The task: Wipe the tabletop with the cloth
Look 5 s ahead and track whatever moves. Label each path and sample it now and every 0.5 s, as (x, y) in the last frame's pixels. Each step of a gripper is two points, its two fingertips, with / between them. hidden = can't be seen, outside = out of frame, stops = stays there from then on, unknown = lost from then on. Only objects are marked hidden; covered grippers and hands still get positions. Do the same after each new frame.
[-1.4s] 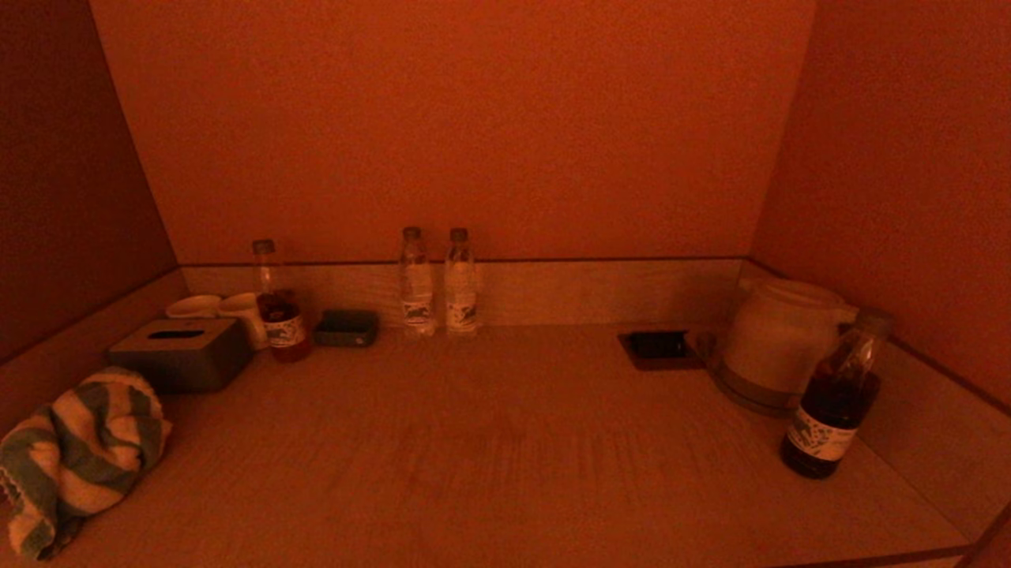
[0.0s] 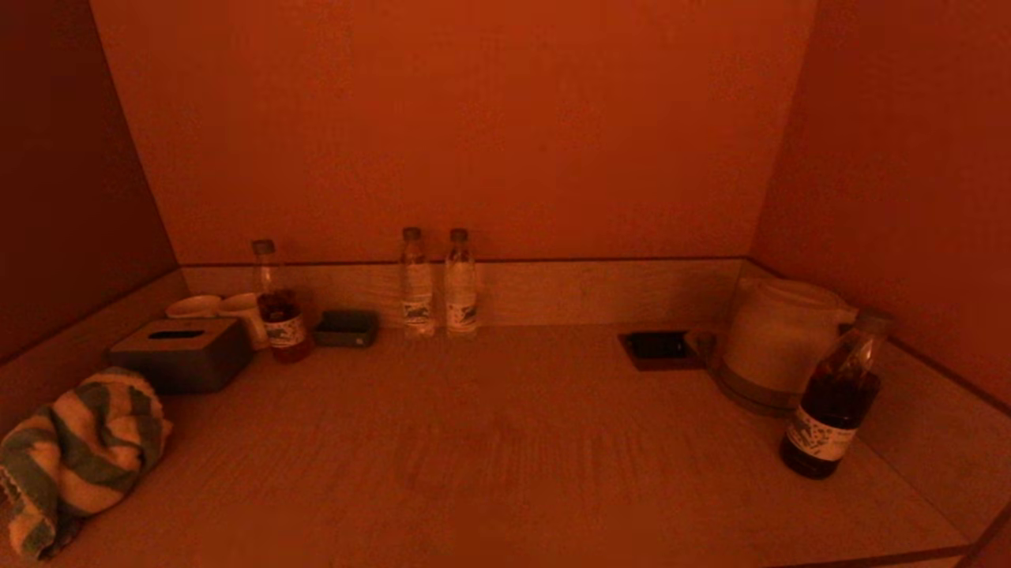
green and white striped cloth: (82, 456) (82, 456) (82, 456) (82, 456) (81, 457) (79, 462) (76, 465) (83, 407) (185, 322) (277, 317) (333, 360)
robot's left gripper: outside outside (41, 350)/(45, 349) (66, 397)/(121, 387) (61, 414)/(143, 398) (41, 441)/(134, 424) (78, 447)/(121, 439) (98, 371)/(108, 368) (167, 238)/(175, 236) (336, 283)/(343, 281) (405, 348)/(411, 347)

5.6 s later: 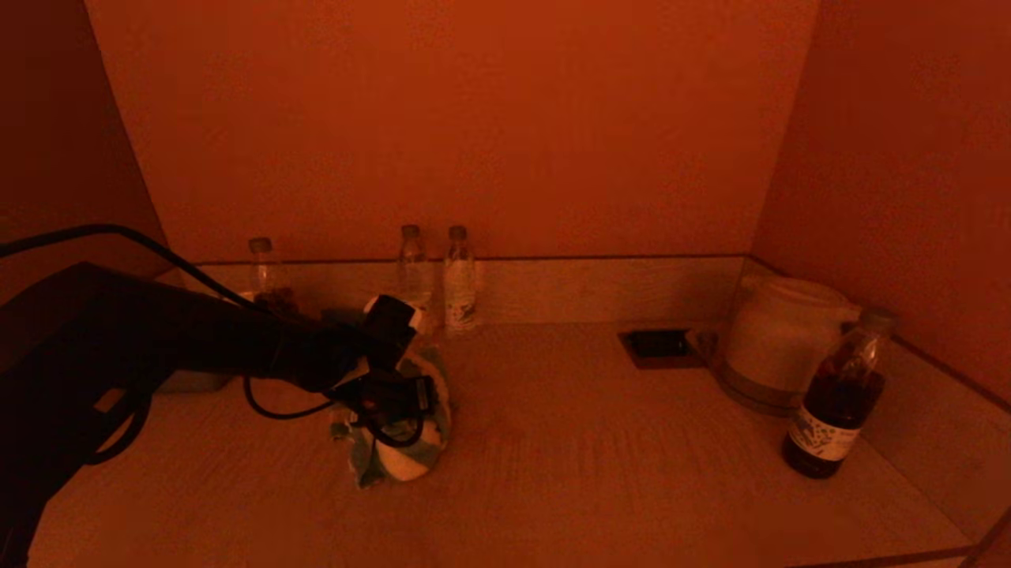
green and white striped cloth: (393, 407) (406, 459) (428, 488) (474, 471) (516, 454) (536, 438) (529, 420) (508, 407) (452, 388) (394, 383) (362, 402)
robot's left gripper: (412, 410)/(418, 409) (426, 446)/(433, 446) (460, 467)/(467, 467) (512, 437)/(518, 437) (567, 438)/(574, 438) (591, 420)/(597, 422) (576, 397)/(581, 398) (539, 390)/(544, 391) (462, 353)/(467, 354) (414, 332)/(419, 333) (364, 381)/(369, 382)

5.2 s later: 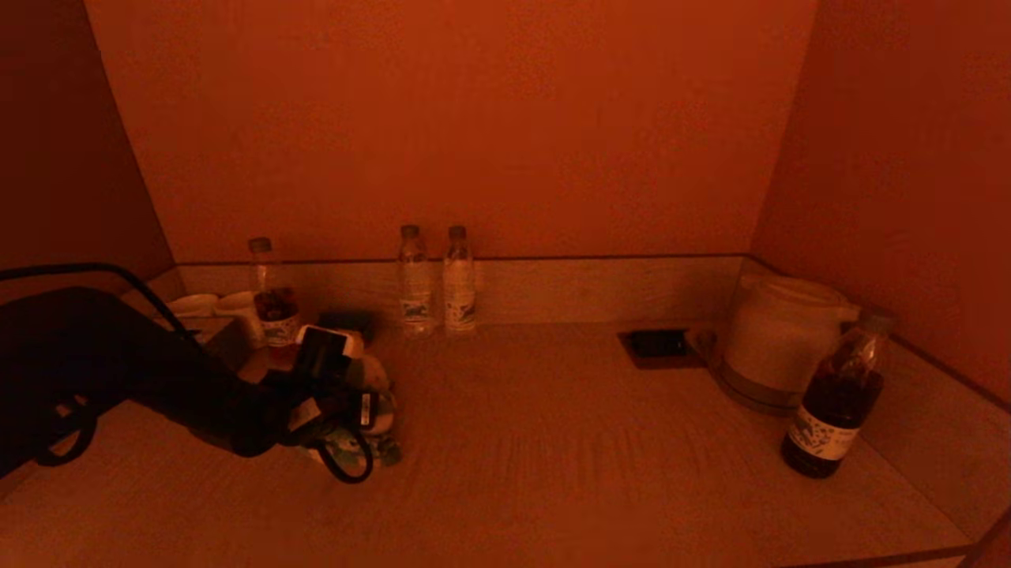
green and white striped cloth: (349, 410) (396, 410) (444, 410) (505, 415) (558, 433) (580, 452) (565, 462) (516, 447) (467, 433) (428, 415) (395, 394)
robot's left gripper: (353, 403)/(359, 404) (384, 409)/(390, 410) (484, 396)/(489, 397) (556, 406)/(562, 408) (602, 415)/(609, 418) (639, 457)/(647, 461) (604, 490)/(611, 494) (521, 463)/(527, 467) (455, 438)/(462, 440) (375, 424)/(381, 426) (333, 406)/(339, 408)

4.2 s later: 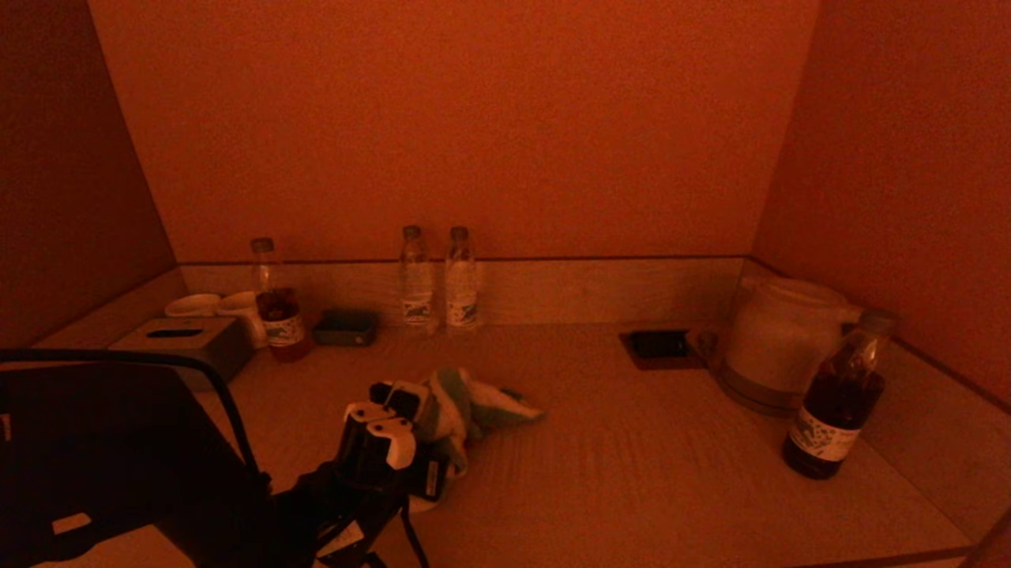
green and white striped cloth: (447, 428) (415, 407) (383, 386) (412, 383) (481, 392) (546, 401) (563, 424) (507, 428) (389, 395) (329, 377) (241, 319)
robot's left gripper: (425, 432)/(432, 434) (346, 415)/(352, 416) (337, 390)/(343, 391) (414, 350)/(419, 351) (497, 355)/(502, 357) (560, 382)/(565, 385) (590, 413)/(596, 417) (487, 424)/(494, 427) (370, 390)/(376, 391) (302, 377)/(309, 378) (225, 291)/(234, 292)

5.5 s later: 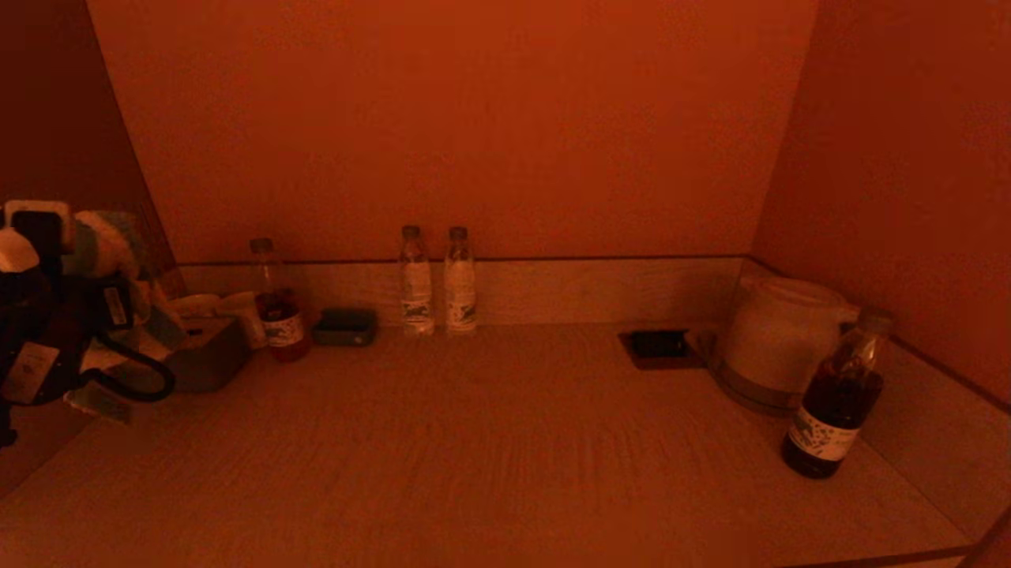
green and white striped cloth: (112, 308) (96, 337) (95, 372) (89, 378) (84, 390) (85, 406) (96, 418) (104, 418) stops
robot's left gripper: (72, 275)/(83, 274) (62, 306)/(72, 305) (73, 345)/(82, 344) (77, 350)/(86, 349) (78, 361)/(87, 359) (70, 374)/(90, 370) (62, 382)/(127, 364) (48, 379)/(134, 351) (39, 378)/(136, 342) (43, 335)/(99, 306) outside

